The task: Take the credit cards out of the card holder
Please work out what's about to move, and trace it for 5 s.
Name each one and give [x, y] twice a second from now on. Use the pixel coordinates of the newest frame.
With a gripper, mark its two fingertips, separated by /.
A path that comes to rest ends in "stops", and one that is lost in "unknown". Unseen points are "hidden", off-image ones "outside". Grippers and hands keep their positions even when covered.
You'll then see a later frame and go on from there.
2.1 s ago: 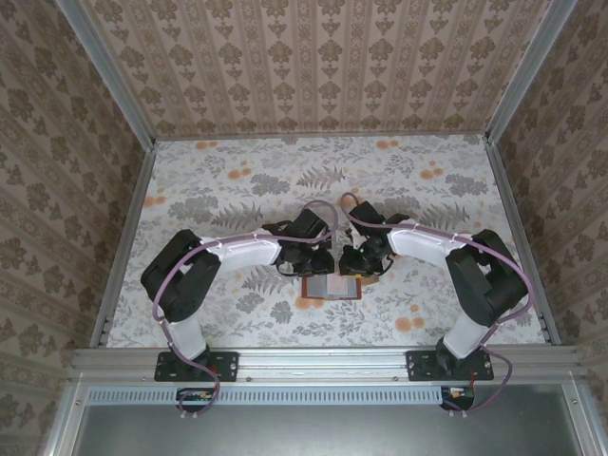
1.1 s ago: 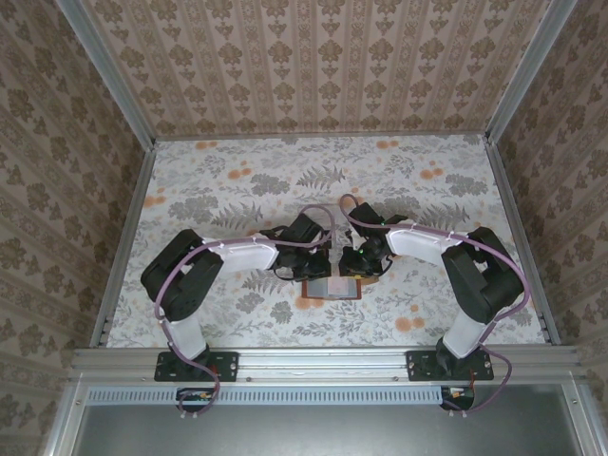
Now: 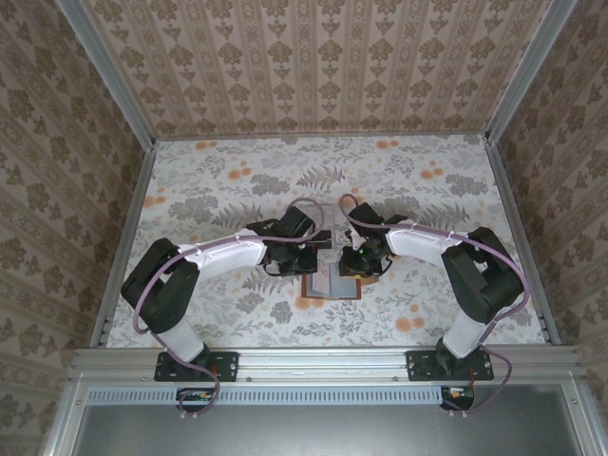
pink credit card: [321, 279] [326, 278] [327, 278] [319, 264] [323, 244] [315, 223] [314, 221] [313, 226] stops
robot's left gripper: [313, 270]/[313, 270] [318, 270]/[321, 270] [321, 274]/[322, 274] [317, 256]/[318, 256] [329, 235]/[329, 236] [317, 223]/[317, 224] [315, 219]/[315, 220] [312, 228]/[312, 229] [311, 218]/[311, 224] stops
robot's right gripper: [342, 275]/[349, 276] [342, 275]/[349, 276] [342, 275]/[349, 276] [342, 264]/[348, 265] [355, 257]/[361, 257] [371, 258]/[377, 260] stops

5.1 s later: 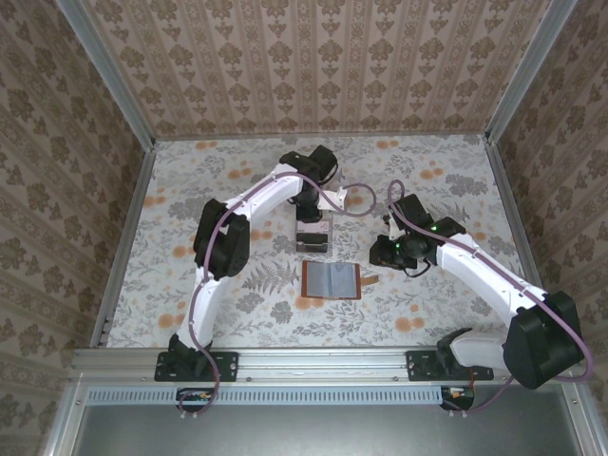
robot's left gripper: [312, 214]/[312, 220] [322, 196]/[325, 202] [332, 226]/[338, 228] [341, 256]/[347, 256] [351, 273]/[358, 273] [346, 278]/[356, 277] [330, 277]/[342, 278] [315, 276]/[326, 278] [312, 279]/[319, 281] [307, 267]/[317, 268] [322, 270]/[329, 269]
robot's right gripper: [373, 260]/[380, 261] [365, 262]/[371, 264] [363, 274]/[369, 276] [366, 282]/[373, 283] [366, 282]/[373, 283] [366, 282]/[373, 283] [366, 282]/[373, 283] [366, 282]/[373, 283] [366, 282]/[373, 283] [359, 273]/[366, 275] [350, 276]/[357, 277]

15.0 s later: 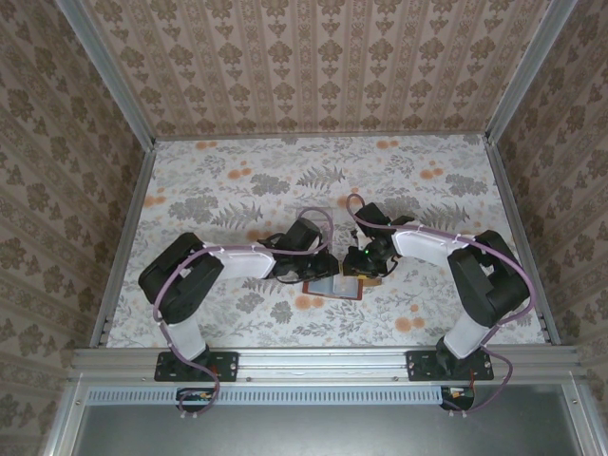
white credit card: [345, 280] [344, 280] [341, 280] [341, 280] [340, 280] [338, 280] [334, 279] [331, 276] [327, 274] [318, 268] [307, 251]
robot's left gripper: [334, 272]/[338, 271] [330, 275]/[335, 273] [324, 275]/[332, 273] [328, 273]/[335, 272] [329, 275]/[336, 274] [332, 274]/[333, 274] [326, 271]/[327, 271] [316, 270]/[316, 270] [326, 273]/[329, 273] [321, 273]/[322, 273] [300, 240]/[301, 240]

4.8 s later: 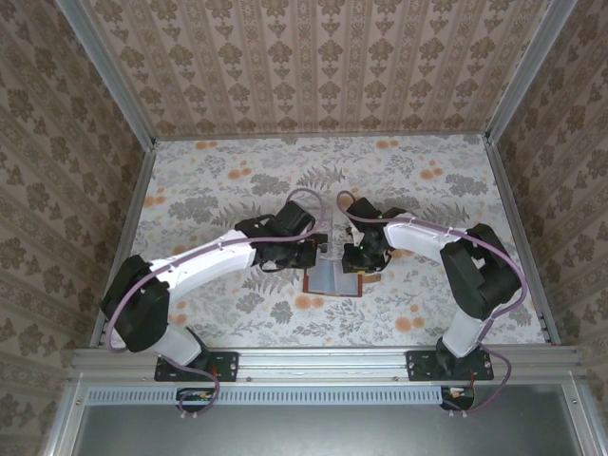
white credit card: [310, 260] [303, 236] [299, 216] [305, 210] [310, 210] [313, 214] stops
robot's left gripper: [311, 260]/[311, 260] [296, 215]/[297, 215] [309, 208]/[309, 209] [311, 208]/[311, 208] [310, 212]/[310, 213] [311, 203]/[310, 211] [316, 195]/[315, 204] [317, 197]/[317, 205] [328, 192]/[333, 201] [331, 236]/[338, 236] [354, 275]/[363, 275]
robot's right gripper: [348, 271]/[355, 272] [357, 257]/[365, 257] [365, 260]/[373, 261] [368, 266]/[376, 267] [368, 267]/[376, 267] [367, 267]/[375, 268] [367, 265]/[375, 266] [367, 265]/[375, 266] [360, 266]/[367, 267] [357, 271]/[365, 273] [375, 258]/[382, 260]

